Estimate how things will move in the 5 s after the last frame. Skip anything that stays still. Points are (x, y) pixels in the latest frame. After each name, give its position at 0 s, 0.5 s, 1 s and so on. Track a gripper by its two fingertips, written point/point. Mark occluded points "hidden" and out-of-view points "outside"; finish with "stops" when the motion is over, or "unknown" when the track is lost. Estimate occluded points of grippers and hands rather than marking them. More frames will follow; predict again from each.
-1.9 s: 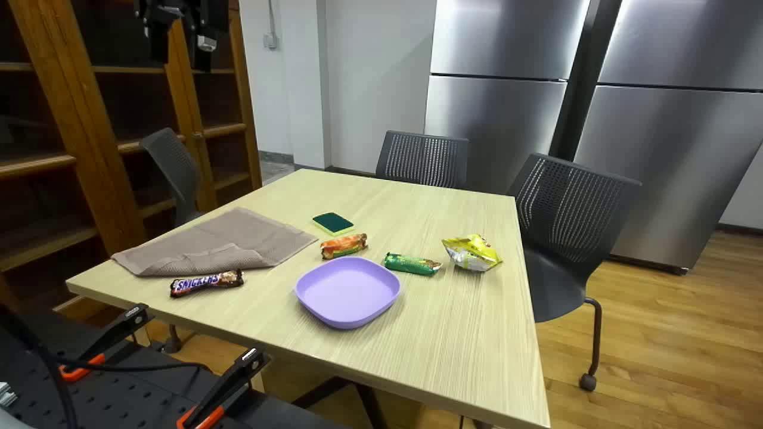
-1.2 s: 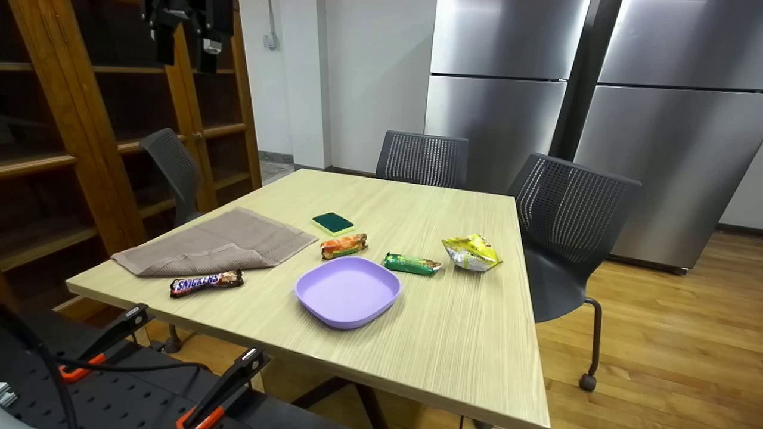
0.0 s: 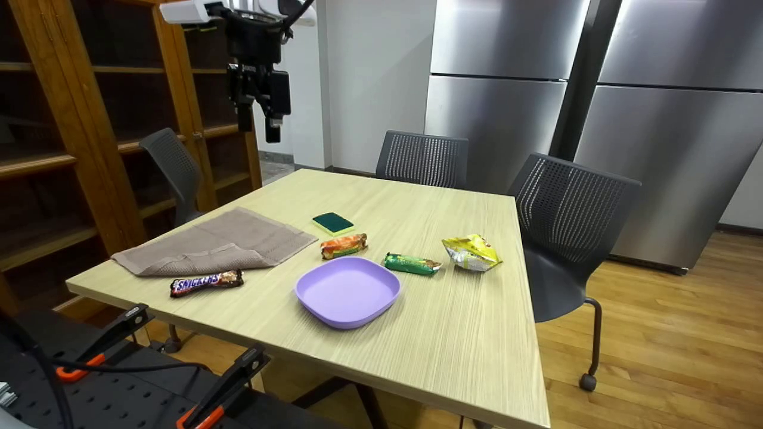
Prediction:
gripper: (275, 141)/(247, 131) (300, 171)/(275, 163) (316, 190)/(295, 183) (317, 189)/(296, 183) (318, 191)/(301, 183) (318, 199)/(305, 190) (328, 207)/(315, 198) (339, 217)/(326, 209) (346, 232)/(333, 223) (347, 244)/(336, 235) (347, 249)/(338, 239)

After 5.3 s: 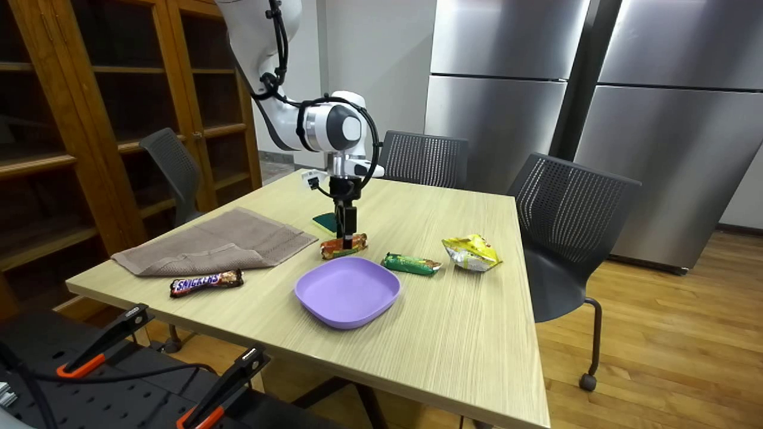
orange snack bar: (343, 245) (342, 244) (342, 242) (341, 243) (341, 244) (340, 245) (340, 252) (338, 259) (331, 267) (330, 272) (333, 273)
gripper: (348, 250)/(340, 240) (348, 252)/(344, 247) (348, 251)/(346, 248) (348, 241)/(346, 238) (348, 243)/(346, 240) (347, 253)/(344, 250) (351, 260)/(347, 257) (348, 265)/(342, 262) (339, 274)/(333, 271) stops

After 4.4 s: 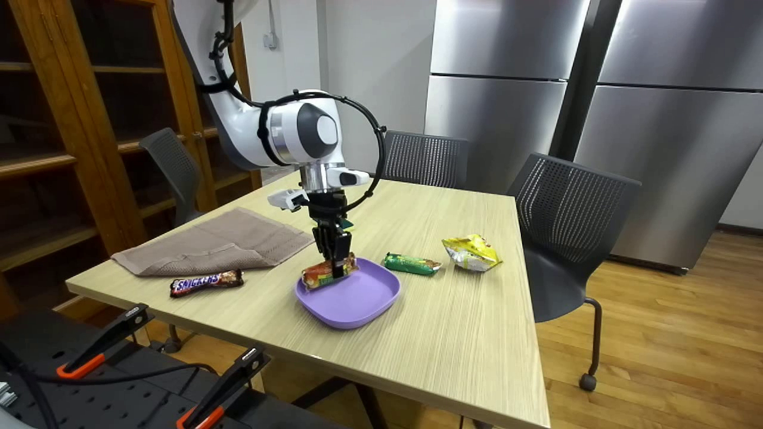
gripper: (339, 277)/(333, 275) (341, 277)/(335, 274) (351, 274)/(335, 270) (357, 270)/(335, 264) (369, 263)/(348, 256) (380, 255)/(363, 246) (388, 251)/(376, 239) (390, 251)/(380, 239) (392, 252)/(381, 239) (395, 256)/(387, 241) (401, 261)/(397, 245)

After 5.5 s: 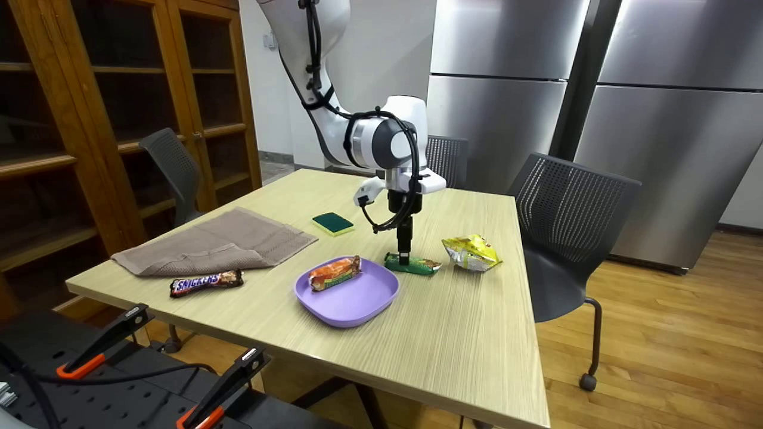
green snack bar: (411, 265) (411, 265) (411, 265) (412, 263) (412, 258) (413, 256) (412, 249) (402, 248) (391, 247) (374, 257) (358, 268)
gripper: (406, 266)/(404, 250) (410, 267)/(409, 250) (410, 269)/(409, 252) (410, 270)/(409, 256) (411, 267)/(411, 260) (411, 266)/(411, 259) (412, 257)/(411, 250) (402, 256)/(400, 248) (392, 256)/(387, 248) (375, 267)/(369, 259) (360, 275)/(353, 268)

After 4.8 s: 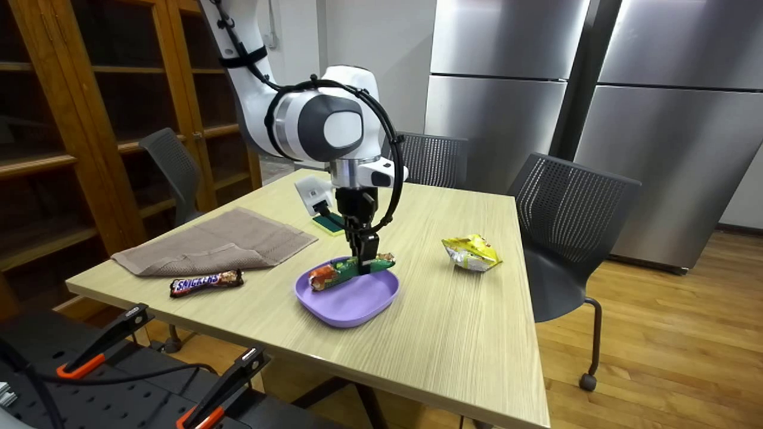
green snack bar: (364, 266) (350, 271) (346, 275) (349, 283) stops
gripper: (365, 274)/(358, 266) (354, 277)/(347, 270) (351, 282)/(343, 275) (357, 283)/(340, 270) (360, 279)/(340, 263) (361, 274)/(340, 258) (355, 262)/(334, 247) (354, 261)/(333, 246) (342, 260)/(320, 245) (327, 257)/(305, 242) (306, 255)/(285, 239)

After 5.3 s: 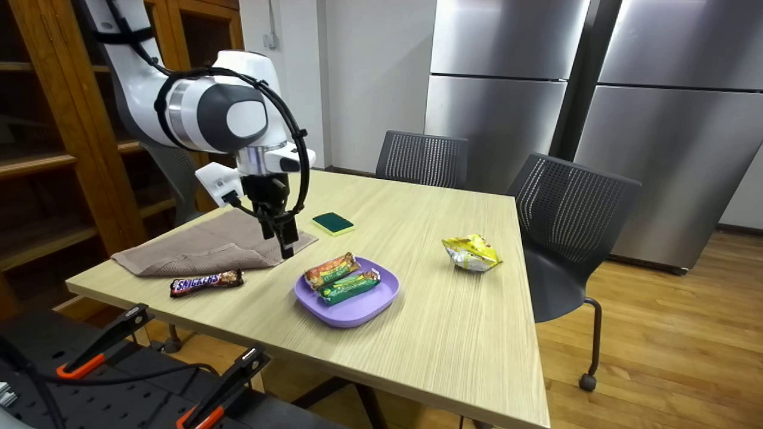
Snickers bar: (206, 282) (206, 282) (206, 282) (206, 282) (206, 282) (206, 282) (206, 282) (206, 282) (209, 282) (226, 276) (249, 268)
gripper: (289, 256)/(269, 239) (254, 261)/(239, 242) (236, 264)/(223, 245) (222, 266)/(213, 247) (211, 277)/(204, 257) (211, 286)/(206, 266) (214, 291)/(210, 271) (215, 292)/(213, 275) (216, 288)/(216, 284) (222, 284)/(222, 281) (242, 269)/(241, 266)

